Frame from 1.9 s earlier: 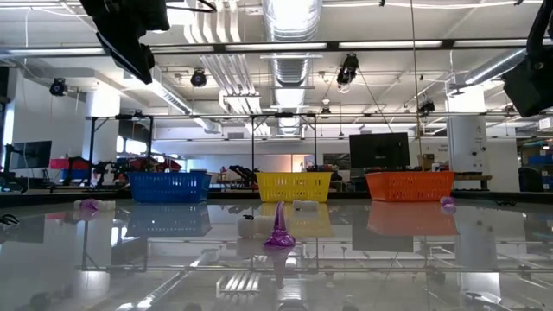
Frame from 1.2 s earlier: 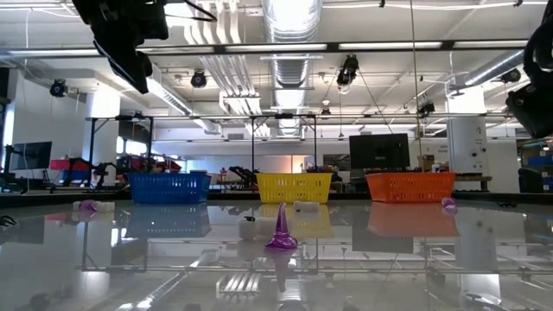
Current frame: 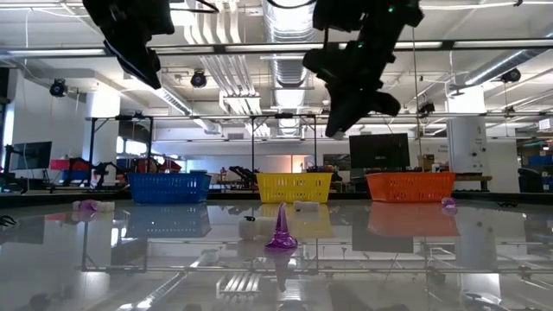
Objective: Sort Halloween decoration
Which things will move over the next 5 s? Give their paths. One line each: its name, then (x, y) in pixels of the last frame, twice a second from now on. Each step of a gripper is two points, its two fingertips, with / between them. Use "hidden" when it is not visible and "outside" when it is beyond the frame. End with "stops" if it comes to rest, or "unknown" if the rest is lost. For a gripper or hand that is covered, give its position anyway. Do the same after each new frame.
white plastic figurine: (104, 206) (104, 206) (104, 206) (104, 206) (104, 206) (104, 206) (104, 206) (104, 206) (104, 206) (106, 206) (139, 183)
robot's left gripper: (156, 87)/(153, 80) (151, 94)/(150, 88) (133, 101)/(134, 96) (128, 102)/(129, 97) (129, 102)/(134, 94) (98, 125)/(111, 118) (108, 159)/(124, 151) (89, 179)/(106, 174) (93, 205)/(108, 202) (97, 208)/(107, 207) (122, 191)/(123, 191)
robot's right gripper: (332, 138)/(333, 138) (318, 155)/(319, 155) (299, 156)/(302, 157) (303, 142)/(309, 144) (316, 142)/(322, 143) (338, 146)/(345, 148) (344, 135)/(351, 137) (344, 124)/(351, 127) (344, 122)/(351, 126) (344, 122)/(351, 125) (345, 114)/(352, 118)

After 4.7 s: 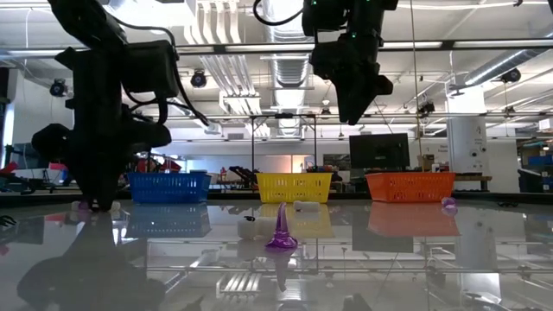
white plastic figurine: (107, 206) (160, 168) (209, 133) (241, 140) (260, 143) hidden hidden hidden hidden hidden hidden
robot's left gripper: (98, 211)/(99, 211) (155, 171)/(155, 171) (207, 135)/(207, 135) (235, 138)/(235, 137) (262, 146)/(262, 146) (266, 148)/(270, 145) (223, 133)/(226, 130) (187, 91)/(188, 86) (137, 97)/(137, 91) (139, 90)/(138, 84) (139, 90)/(138, 84)
robot's right gripper: (344, 122)/(351, 125) (345, 106)/(352, 110) (345, 109)/(351, 112) (344, 110)/(351, 112) (347, 105)/(354, 107) (348, 106)/(354, 108) (348, 105)/(353, 109) (347, 108)/(351, 114) (328, 129)/(333, 136) (310, 177)/(316, 181) (310, 213)/(317, 215)

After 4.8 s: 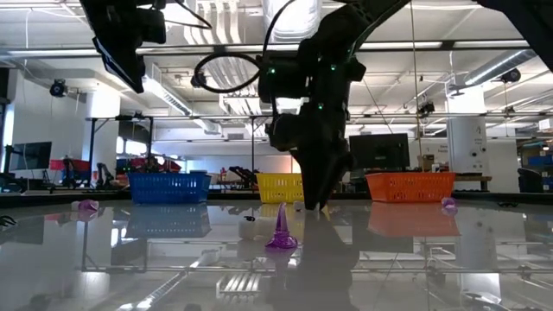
white plastic figurine: (306, 206) (299, 181) (293, 157) (291, 139) (305, 148) (305, 157) hidden hidden hidden hidden hidden
robot's left gripper: (139, 90)/(138, 84) (140, 90)/(138, 83) (144, 89)/(143, 82) (144, 90)/(143, 84) (144, 92)/(144, 86) (146, 101)/(146, 95) (138, 106)/(139, 99) (125, 106)/(128, 99) (95, 99)/(94, 92) (23, 113)/(14, 103) (14, 135)/outside
robot's right gripper: (310, 208)/(317, 210) (313, 214)/(314, 214) (299, 174)/(299, 175) (291, 139)/(292, 139) (307, 149)/(308, 149) (308, 160)/(308, 160) (307, 159)/(309, 160) (309, 158)/(314, 160) (317, 149)/(323, 151) (321, 104)/(328, 109) (337, 70)/(344, 77)

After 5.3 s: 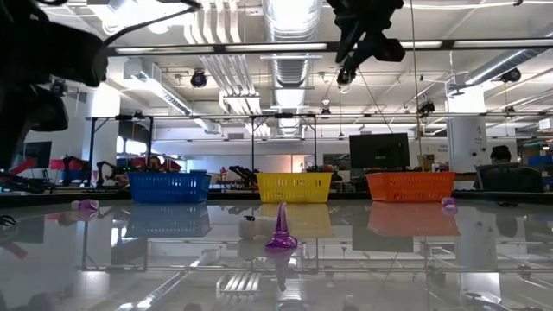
black toy spider: (5, 221) (5, 221) (5, 221) (6, 211) (27, 164) (99, 137) (125, 148) (150, 159) hidden hidden hidden
robot's left gripper: (0, 163)/outside outside outside outside (37, 160)/(37, 160) (113, 133)/(113, 133) (144, 140)/(144, 140) (152, 156)/(152, 156) (168, 163)/(170, 163) (168, 136)/(171, 136) (154, 126)/(155, 126)
robot's right gripper: (338, 63)/(345, 71) (337, 62)/(344, 70) (337, 59)/(344, 67) (337, 59)/(344, 67) (338, 61)/(345, 68) (343, 67)/(349, 74) (343, 69)/(348, 75) (351, 74)/(354, 79) (354, 75)/(356, 79) (371, 81)/(374, 84) (388, 104)/(398, 106)

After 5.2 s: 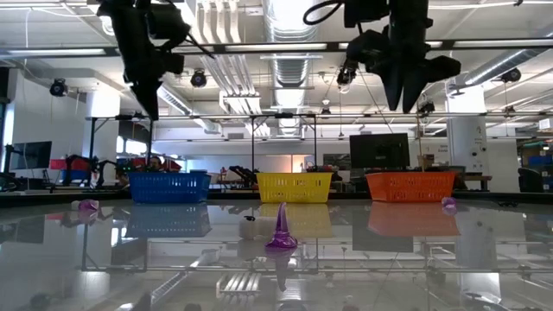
purple witch hat: (448, 203) (448, 203) (448, 203) (448, 203) (449, 203) (450, 201) (432, 183) (405, 160) (398, 153) hidden hidden
robot's left gripper: (154, 119)/(154, 119) (151, 104)/(151, 104) (146, 101)/(145, 100) (147, 103)/(147, 102) (151, 102)/(150, 101) (152, 101)/(152, 100) stops
robot's right gripper: (394, 110)/(405, 113) (409, 141)/(420, 141) (434, 174)/(453, 172) (439, 200)/(456, 199) (448, 207)/(460, 207) (452, 208)/(453, 208) (437, 196)/(438, 196) (393, 152)/(394, 152) (402, 157)/(402, 157) (410, 158)/(410, 158) (410, 160)/(417, 159)

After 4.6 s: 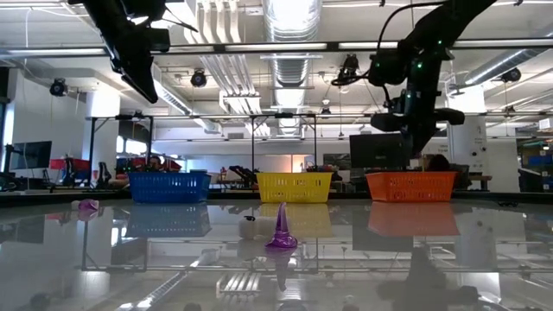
white plastic figurine: (83, 206) (83, 206) (83, 206) (83, 206) (83, 206) (83, 206) (81, 205) (114, 190) (203, 155) (255, 156) (267, 160)
robot's left gripper: (153, 101)/(154, 100) (153, 101)/(155, 99) (116, 117)/(118, 111) (80, 159)/(86, 154) (75, 177)/(83, 172) (75, 197)/(82, 194) (73, 211)/(77, 210) (104, 186)/(104, 186) (203, 147)/(203, 147) (255, 157)/(255, 157) (263, 158)/(264, 157)

